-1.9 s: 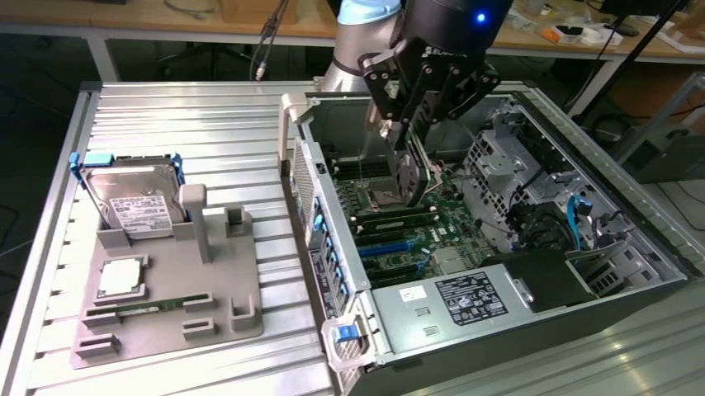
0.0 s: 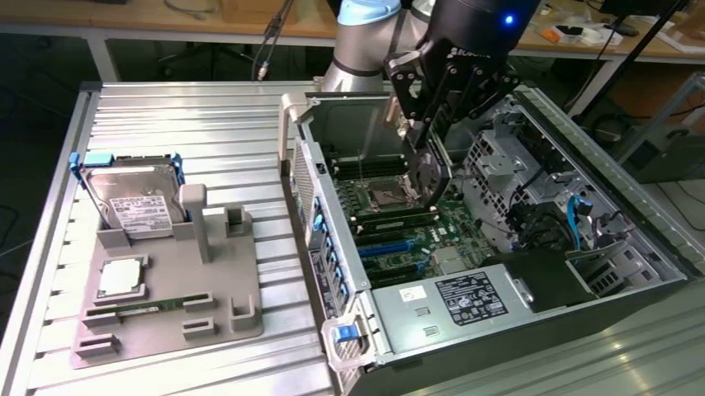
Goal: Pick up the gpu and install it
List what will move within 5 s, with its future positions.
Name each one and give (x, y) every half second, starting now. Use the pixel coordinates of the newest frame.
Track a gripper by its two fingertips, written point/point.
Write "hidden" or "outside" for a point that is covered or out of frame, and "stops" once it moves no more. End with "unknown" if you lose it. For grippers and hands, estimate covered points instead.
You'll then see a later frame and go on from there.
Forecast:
graphics card with black fan: (422, 155) (427, 154) (433, 153) (438, 152) (442, 150) (447, 149) (452, 149) (457, 148) (462, 147) (468, 146) (473, 145)
gripper: (433, 141)/(419, 141) (438, 141)/(424, 141) (443, 140)/(429, 141) (448, 140)/(434, 140) (453, 140)/(439, 140) (458, 139)/(444, 139) (464, 139)/(450, 139) (469, 138)/(456, 139) (474, 138)/(461, 138) (479, 138)/(466, 138) (484, 137)/(471, 138)

